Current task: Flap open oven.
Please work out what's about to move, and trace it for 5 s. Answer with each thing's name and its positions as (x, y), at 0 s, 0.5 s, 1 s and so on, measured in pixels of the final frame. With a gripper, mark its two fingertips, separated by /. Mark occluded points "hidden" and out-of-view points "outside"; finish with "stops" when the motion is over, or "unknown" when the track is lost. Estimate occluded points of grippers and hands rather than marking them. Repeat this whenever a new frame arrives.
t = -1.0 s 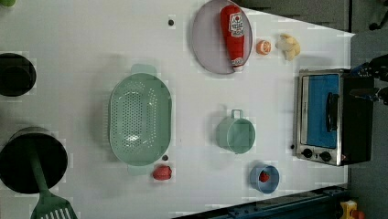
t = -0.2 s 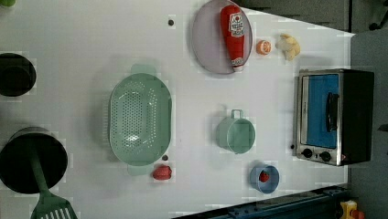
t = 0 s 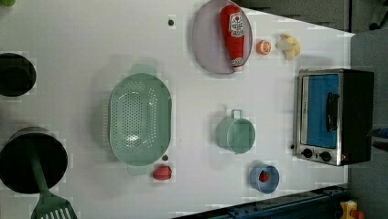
blue oven door with black handle: (322, 111) (322, 111) (322, 111) (322, 111) (322, 111) (322, 111) (321, 111) (320, 111) (313, 111) (295, 110) (291, 110)
black robot gripper: (367, 134)/(372, 144) (356, 138)/(359, 142) (361, 129)/(364, 134) (362, 122)/(365, 125) (347, 117)/(350, 119) (332, 117)/(335, 119) (328, 116)/(331, 117) (324, 114)/(327, 116) (309, 113)/(312, 115) (280, 114)/(283, 115) (273, 108)/(277, 110)

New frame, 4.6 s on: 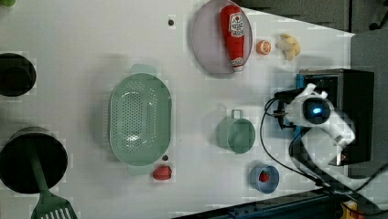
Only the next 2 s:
black robot gripper: (276, 114)/(279, 115) (273, 107)/(276, 109) (269, 101)/(273, 103) (292, 102)/(296, 105) (313, 105)/(316, 108)

